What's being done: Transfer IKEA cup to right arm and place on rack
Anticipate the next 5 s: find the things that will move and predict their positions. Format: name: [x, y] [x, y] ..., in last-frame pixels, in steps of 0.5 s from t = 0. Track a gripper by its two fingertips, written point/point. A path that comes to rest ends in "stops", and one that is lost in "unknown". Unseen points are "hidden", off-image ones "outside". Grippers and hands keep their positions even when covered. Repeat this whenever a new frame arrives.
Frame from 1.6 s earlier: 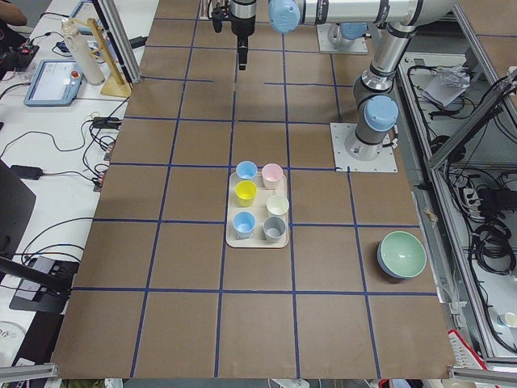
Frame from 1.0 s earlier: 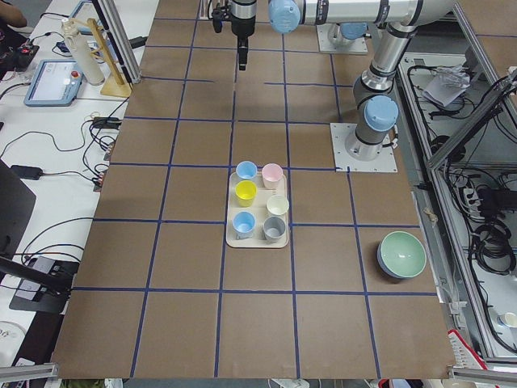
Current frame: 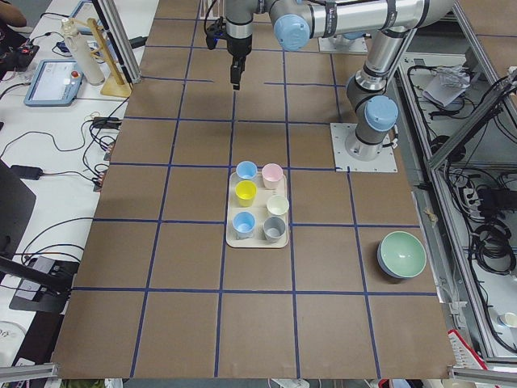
cream white cup: [277, 206] [277, 206] [277, 206] [277, 206] [277, 206] [277, 206] [277, 206] [277, 206] [278, 203] [279, 200] [279, 193]
robot's left gripper: [237, 87]/[241, 70] [239, 123]/[246, 103] [244, 166]/[257, 146] [250, 193]/[266, 175] [250, 209]/[268, 193] [257, 215]/[275, 198] [262, 217]/[279, 199] [265, 218]/[282, 200] [268, 216]/[280, 204] [274, 210]/[275, 210] [272, 205]/[272, 205]

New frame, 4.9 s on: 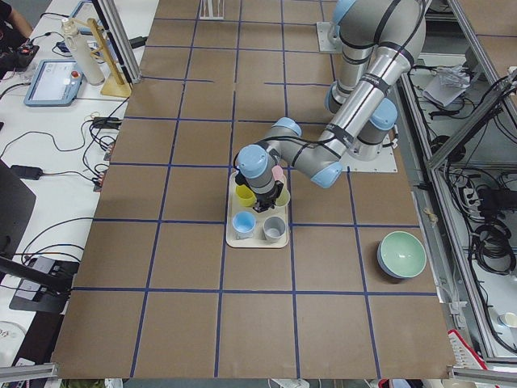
cream white cup: [279, 197] [274, 160] [268, 122] [263, 85] hidden hidden hidden hidden hidden hidden hidden
robot's left gripper: [272, 206]/[273, 206] [266, 187]/[266, 187] [263, 143]/[264, 142] [256, 92]/[257, 91] [250, 47]/[250, 47] [253, 10]/[253, 9] outside outside stops

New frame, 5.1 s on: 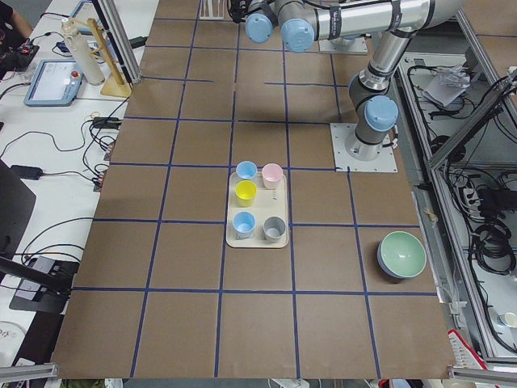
robot's left gripper: outside outside [262, 3]/outside [261, 4]/outside [257, 28]/[252, 1] [251, 45]/[248, 22] [241, 55]/[238, 37] [238, 64]/[235, 48] [242, 67]/[243, 52] stops

